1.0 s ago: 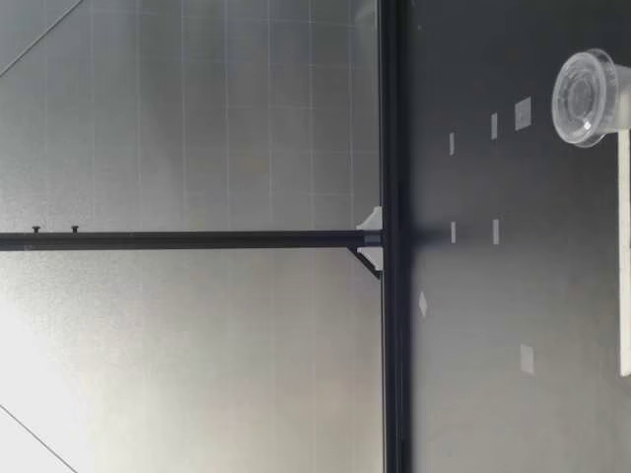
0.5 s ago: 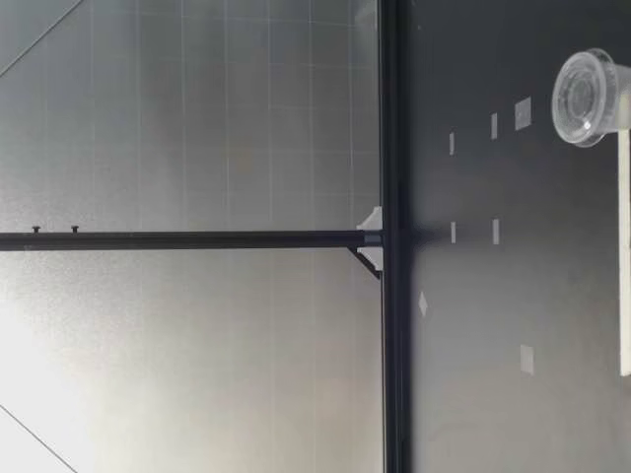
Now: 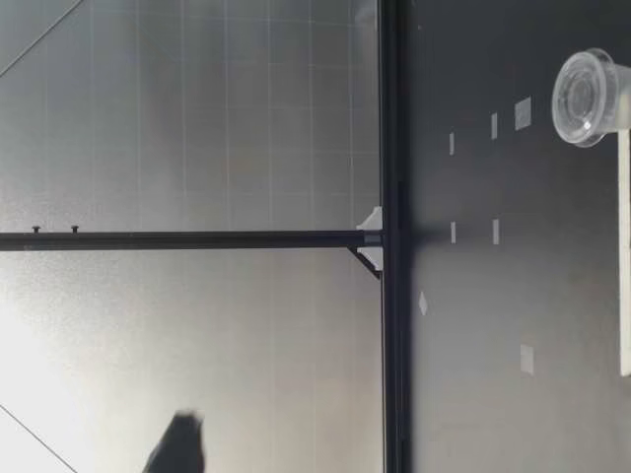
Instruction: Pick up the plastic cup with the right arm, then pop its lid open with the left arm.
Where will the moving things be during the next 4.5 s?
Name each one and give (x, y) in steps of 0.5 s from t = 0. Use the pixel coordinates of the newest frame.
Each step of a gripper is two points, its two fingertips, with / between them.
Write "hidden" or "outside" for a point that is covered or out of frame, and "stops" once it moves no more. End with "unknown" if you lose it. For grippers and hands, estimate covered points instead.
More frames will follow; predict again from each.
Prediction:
clear plastic cup with lid: (594, 98) (594, 98) (594, 98) (594, 98) (599, 100) (610, 101) (598, 88) (455, 42) (213, 11) (229, 54)
left gripper: (186, 413)/(194, 417) (336, 221)/(333, 225) (436, 164)/(432, 168) (529, 119)/(524, 123) (582, 121)/(574, 125) (598, 124)/(590, 128) (567, 131)/(559, 135) (417, 170)/(414, 173) (311, 202)/(341, 205) (233, 153)/(341, 152)
right gripper: outside outside outside (629, 52)/(613, 64) (629, 71)/(612, 82) (629, 78)/(613, 87) (616, 65)/(603, 72) (558, 16)/(537, 28) outside (276, 47)/(279, 79)

